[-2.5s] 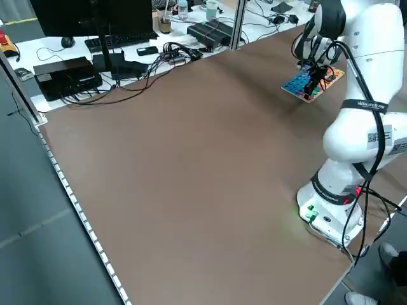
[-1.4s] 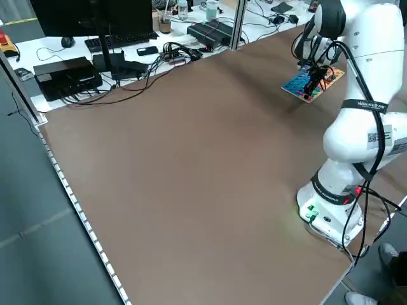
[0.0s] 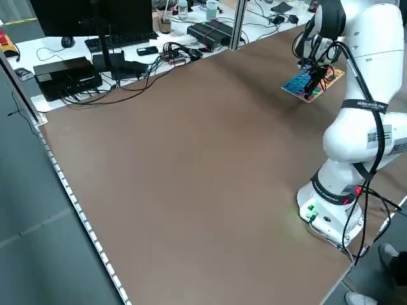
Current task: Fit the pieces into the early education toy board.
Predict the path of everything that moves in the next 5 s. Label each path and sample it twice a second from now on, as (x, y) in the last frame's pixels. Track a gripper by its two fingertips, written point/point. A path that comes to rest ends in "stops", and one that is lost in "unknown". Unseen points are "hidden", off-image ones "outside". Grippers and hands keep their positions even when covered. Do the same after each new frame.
robot gripper: (305, 98)/(307, 99) (305, 98)/(307, 100) (305, 98)/(307, 99) (304, 98)/(306, 99) (304, 97)/(305, 99) (301, 86)/(303, 87) (297, 71)/(300, 72) (267, 39)/(275, 37) (244, 14)/(256, 10) outside outside

